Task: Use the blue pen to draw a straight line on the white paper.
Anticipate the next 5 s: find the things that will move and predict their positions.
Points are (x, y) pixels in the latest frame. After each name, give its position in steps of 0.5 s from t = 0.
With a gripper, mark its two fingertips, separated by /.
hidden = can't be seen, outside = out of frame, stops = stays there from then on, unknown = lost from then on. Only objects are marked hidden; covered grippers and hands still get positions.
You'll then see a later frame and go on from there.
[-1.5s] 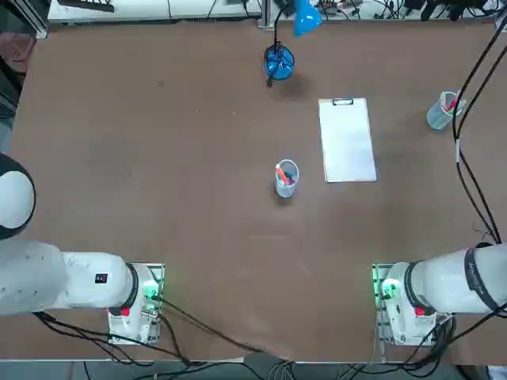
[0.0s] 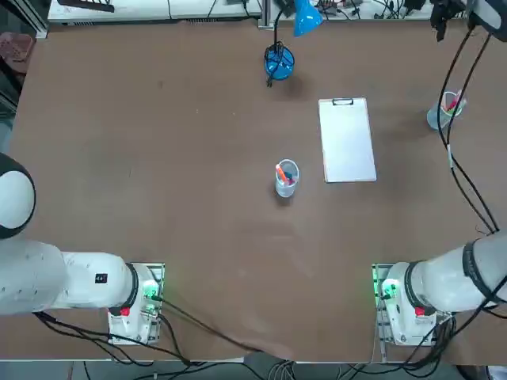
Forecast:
right gripper: (439, 40)/(471, 31) (436, 60)/(465, 54) (433, 79)/(459, 78) (431, 88)/(456, 88) (432, 92)/(455, 92) (433, 97)/(453, 97) (434, 100)/(452, 100) (434, 101)/(451, 101) (435, 100)/(450, 101) (437, 100)/(449, 101) (439, 100)/(448, 101)

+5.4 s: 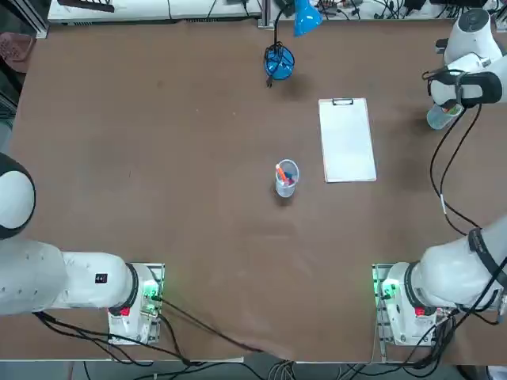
blue pen: (441, 108) (441, 108) (441, 108) (442, 108) (442, 107) (444, 105) (447, 98) (451, 92) (456, 76) (452, 71) (424, 80)
right gripper: (440, 100)/(447, 101) (441, 100)/(446, 101) (441, 100)/(446, 101) (442, 99)/(446, 100) (442, 98)/(447, 99) (444, 96)/(449, 97) (448, 90)/(453, 91) (452, 85)/(458, 85) (454, 71)/(463, 71) (449, 65)/(460, 66) (423, 72)/(434, 74)

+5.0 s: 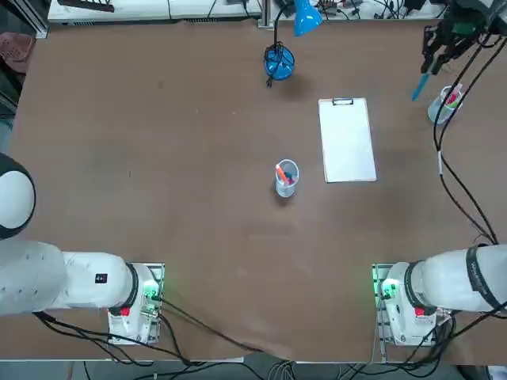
blue pen: (424, 80) (395, 95) (386, 106) (377, 117) (372, 125) (374, 130) (375, 131) (373, 127) (369, 128) (368, 128) (360, 129)
right gripper: (423, 72)/(434, 74) (394, 89)/(405, 90) (385, 101)/(394, 102) (375, 114)/(384, 114) (370, 123)/(378, 123) (371, 128)/(379, 127) (373, 130)/(381, 129) (371, 126)/(379, 125) (366, 126)/(374, 125) (364, 126)/(372, 125) (356, 127)/(364, 127)

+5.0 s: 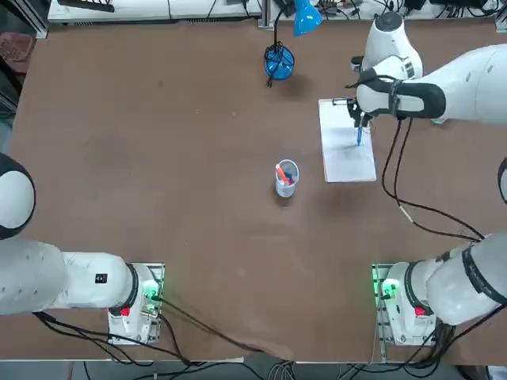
blue pen: (360, 129) (353, 130) (347, 131) (342, 131) (336, 131) (339, 123) (350, 108) (391, 83) (427, 64) (452, 60) (462, 61)
right gripper: (356, 127)/(364, 127) (349, 127)/(356, 127) (341, 129)/(349, 129) (336, 128)/(344, 128) (330, 128)/(337, 128) (333, 120)/(341, 120) (343, 103)/(352, 104) (384, 79)/(394, 78) (422, 60)/(433, 59) (448, 55)/(459, 54) (459, 61)/(467, 59)

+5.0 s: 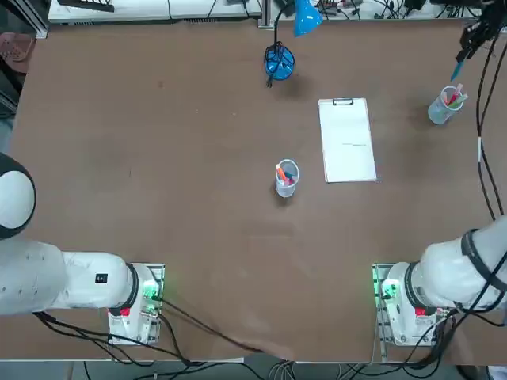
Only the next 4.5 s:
blue pen: (462, 61) (463, 73) (458, 81) (455, 84) (452, 89) (445, 103) stops
right gripper: (459, 61)/(467, 59) (463, 70)/(471, 67) (458, 77)/(466, 74) (455, 79)/(463, 77) (453, 82)/(462, 80) (450, 80)/(463, 76) (453, 58)/(471, 51) (449, 25)/(471, 17) outside outside

